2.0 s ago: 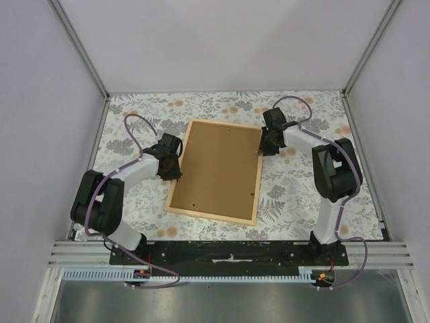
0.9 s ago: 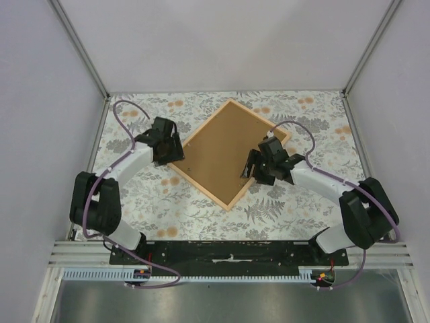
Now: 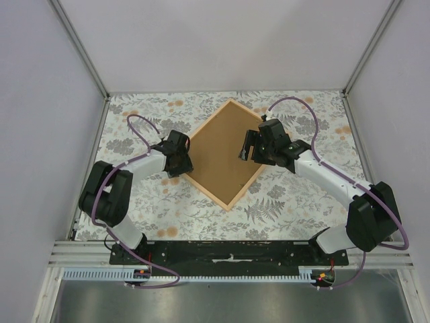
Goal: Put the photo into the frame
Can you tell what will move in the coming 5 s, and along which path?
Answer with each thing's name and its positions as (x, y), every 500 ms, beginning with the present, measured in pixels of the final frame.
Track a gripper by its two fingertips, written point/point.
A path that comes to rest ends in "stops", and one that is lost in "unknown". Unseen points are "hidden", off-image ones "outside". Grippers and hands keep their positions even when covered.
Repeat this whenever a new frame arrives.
wooden picture frame with photo: (229, 151) (229, 150) (230, 149) (230, 149) (231, 148) (230, 158) (230, 163) stops
robot's left gripper: (179, 174)/(190, 170) (180, 172)/(188, 169) (178, 169)/(185, 167) (179, 169)/(188, 164) (181, 168)/(184, 165) (177, 162)/(177, 162) (177, 152)/(177, 152) (177, 157)/(177, 156) stops
robot's right gripper: (240, 156)/(258, 159) (242, 155)/(260, 158) (252, 143)/(270, 145) (251, 144)/(269, 146) (251, 144)/(270, 146) (255, 141)/(274, 143) (258, 141)/(276, 143) (271, 149)/(289, 152) (273, 160)/(286, 162) (279, 161)/(283, 161) (279, 161)/(283, 162)

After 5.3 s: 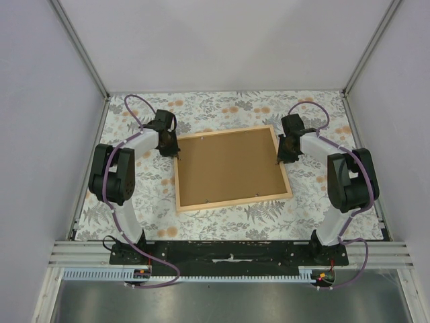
robot's left gripper: (176, 156)/(177, 156) (176, 156)/(176, 156) (175, 156)/(176, 156) (176, 156)/(176, 156) (176, 156)/(176, 156) (171, 153)/(181, 151) (172, 143)/(187, 140) (201, 165)/(216, 167) (213, 173)/(227, 180) stops
robot's right gripper: (279, 162)/(283, 162) (279, 162)/(283, 162) (279, 162)/(282, 162) (279, 162)/(282, 162) (279, 162)/(282, 162) (278, 162)/(281, 162) (276, 156)/(279, 157) (270, 139)/(288, 142) (288, 169)/(308, 176) (289, 191)/(306, 203) (282, 185)/(299, 198)

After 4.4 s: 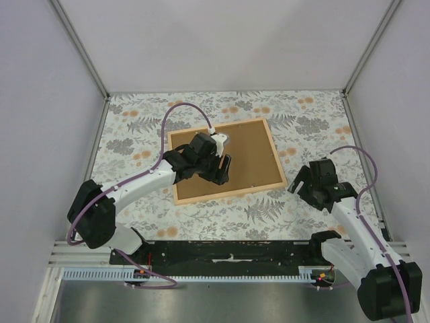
robot's left gripper: (213, 173)/(227, 179) (213, 172)/(228, 178) (213, 173)/(227, 179) (213, 173)/(227, 179) (214, 175)/(227, 181) (219, 175)/(231, 182) (229, 179)/(238, 189) (234, 184)/(240, 195) (238, 188)/(243, 197) (239, 188)/(242, 194) (244, 189)/(244, 189)
robot's right gripper: (289, 190)/(307, 201) (283, 185)/(299, 198) (281, 182)/(296, 196) (280, 178)/(294, 193) (278, 177)/(290, 190) (279, 177)/(287, 185) (281, 177)/(288, 182) (281, 178)/(289, 183) (282, 178)/(290, 183) (283, 177)/(292, 183) (276, 171)/(291, 182)

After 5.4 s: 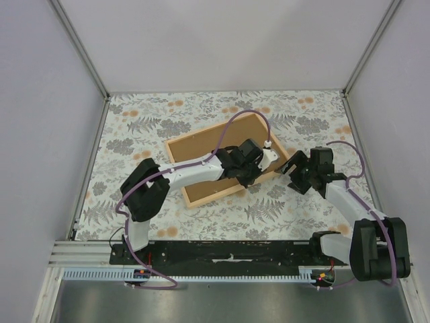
wooden picture frame with photo: (225, 155) (228, 155) (230, 154) (232, 151) (235, 149) (235, 149) (236, 150) (243, 140) (216, 128) (219, 140) (222, 147)
robot's left gripper: (252, 182)/(252, 182) (257, 178)/(257, 178) (262, 170)/(263, 171) (265, 148)/(278, 164) (263, 149)/(273, 167) (257, 153)/(265, 168) (258, 152)/(260, 156) (259, 128)/(262, 132) (215, 100)/(220, 100) (202, 109)/(206, 108) (194, 127)/(197, 125)
robot's right gripper: (276, 171)/(287, 184) (278, 158)/(286, 171) (283, 151)/(285, 155) (289, 141)/(292, 145) (290, 136)/(294, 140) (290, 134)/(294, 139) (285, 121)/(298, 137) (317, 87)/(332, 109) (319, 97)/(335, 117) (305, 117)/(320, 135) (290, 133)/(305, 148)

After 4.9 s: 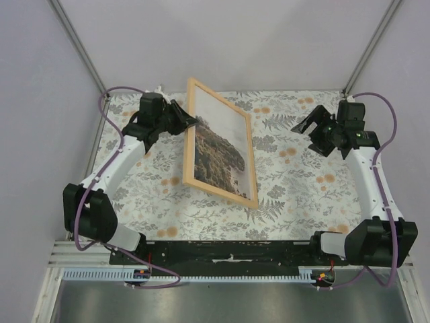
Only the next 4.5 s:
wooden picture frame with photo: (220, 145) (230, 160) (232, 166) (232, 170) (230, 171) (230, 172) (227, 172) stops
robot's left gripper: (194, 124)/(197, 122) (198, 145)/(200, 143) (200, 156)/(201, 154) (198, 164)/(202, 159) (188, 163)/(197, 157) (181, 165)/(192, 160) (184, 167)/(196, 162) (170, 149)/(189, 143) (165, 150)/(186, 146) (164, 153)/(185, 150)
robot's right gripper: (293, 130)/(308, 145) (274, 141)/(287, 153) (270, 145)/(283, 156) (262, 146)/(275, 157) (261, 141)/(273, 152) (257, 137)/(270, 148) (253, 138)/(267, 148) (267, 133)/(283, 143) (276, 146)/(294, 153) (277, 150)/(296, 156)

